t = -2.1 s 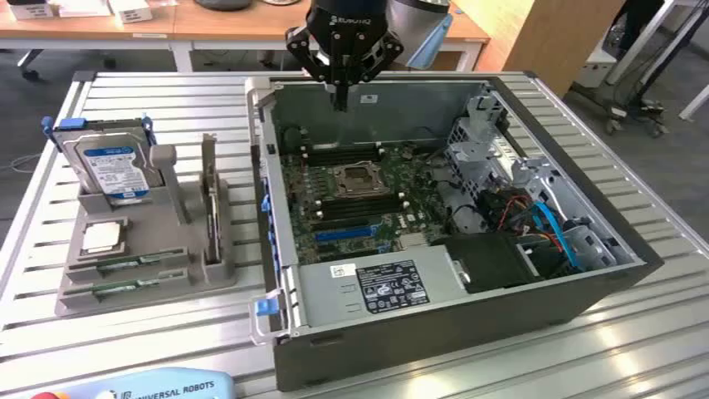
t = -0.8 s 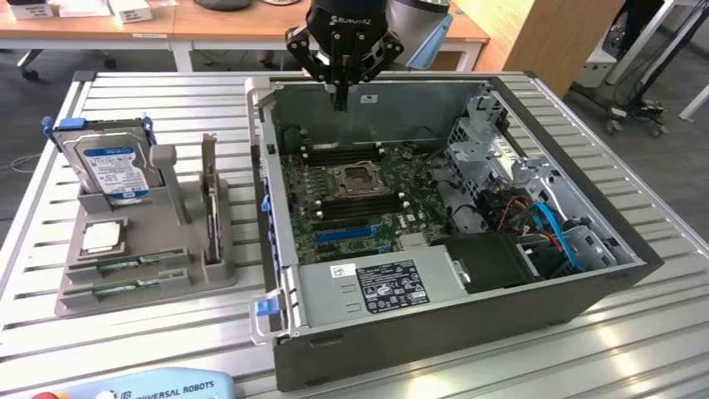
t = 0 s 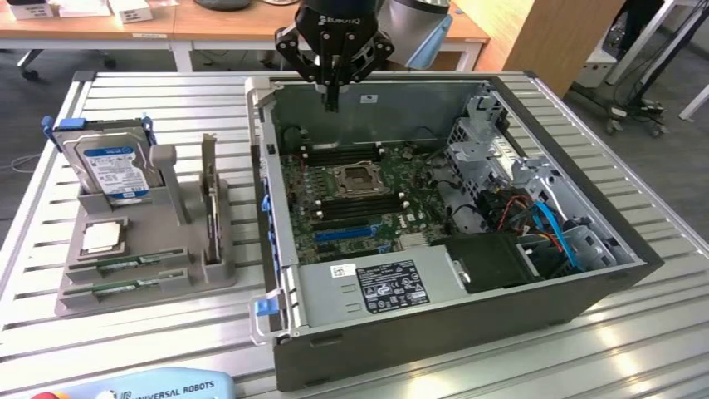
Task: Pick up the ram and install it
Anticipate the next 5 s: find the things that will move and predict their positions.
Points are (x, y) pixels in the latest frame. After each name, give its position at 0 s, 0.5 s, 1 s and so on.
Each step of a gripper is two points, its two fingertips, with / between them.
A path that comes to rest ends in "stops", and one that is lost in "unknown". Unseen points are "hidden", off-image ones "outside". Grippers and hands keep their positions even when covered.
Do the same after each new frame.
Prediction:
gripper: (331, 106)/(331, 106) (325, 107)/(325, 107) (318, 107)/(318, 107) (310, 107)/(310, 107) (301, 108)/(301, 108) (291, 108)/(291, 108) (281, 109)/(281, 109) (271, 109)/(270, 109) (260, 110)/(260, 110) (249, 110)/(248, 110) (237, 111)/(237, 111)

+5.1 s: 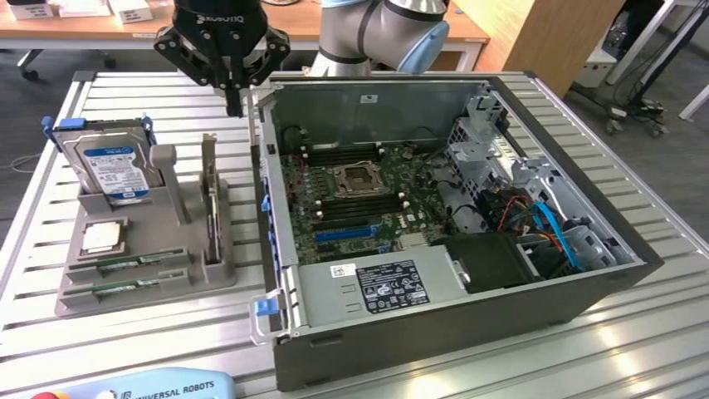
gripper: (235, 111)/(235, 111) (224, 112)/(224, 112) (212, 112)/(212, 112) (201, 113)/(200, 113) (192, 114)/(192, 114) (182, 114)/(181, 114) (171, 115)/(171, 115) (160, 116)/(160, 116) (150, 116)/(149, 116) (139, 117)/(139, 117) (129, 118)/(129, 118)

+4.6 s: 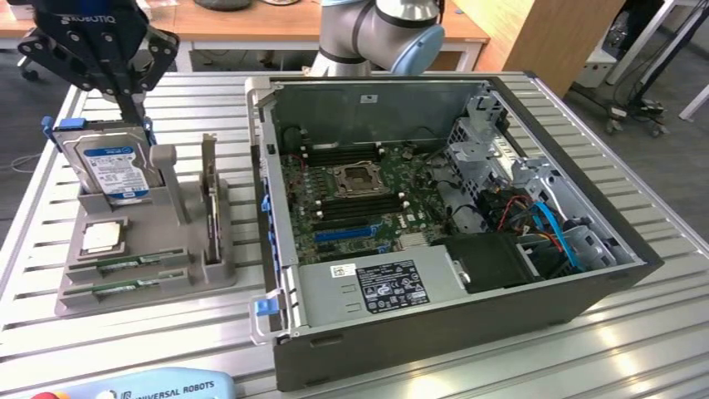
gripper: (137, 117)/(137, 117) (127, 118)/(127, 118) (120, 118)/(120, 118) (119, 118)/(119, 118) (119, 118)/(119, 118) (119, 121)/(119, 121) (118, 125)/(117, 125) (117, 129)/(116, 129) (115, 133)/(115, 133) (114, 138)/(114, 138) (113, 142)/(113, 142)

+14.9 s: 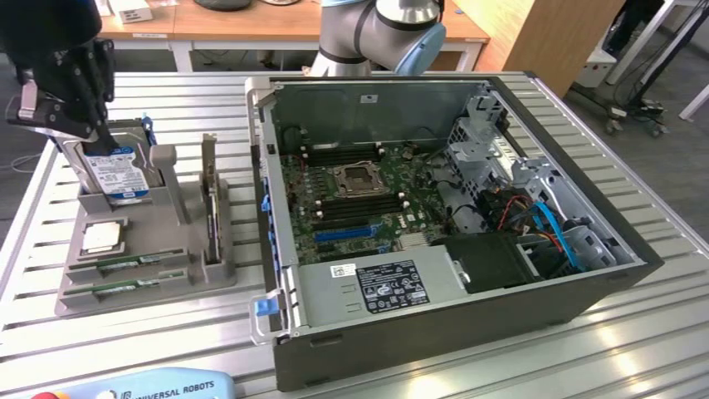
gripper: (102, 150)/(102, 150) (101, 151)/(101, 151) (101, 152)/(101, 152) (101, 152)/(101, 152) (101, 152)/(101, 152) (101, 152)/(101, 153) (102, 147)/(99, 158) (103, 144)/(99, 162) (106, 150)/(102, 168) (109, 156)/(105, 174) (112, 162)/(108, 180)

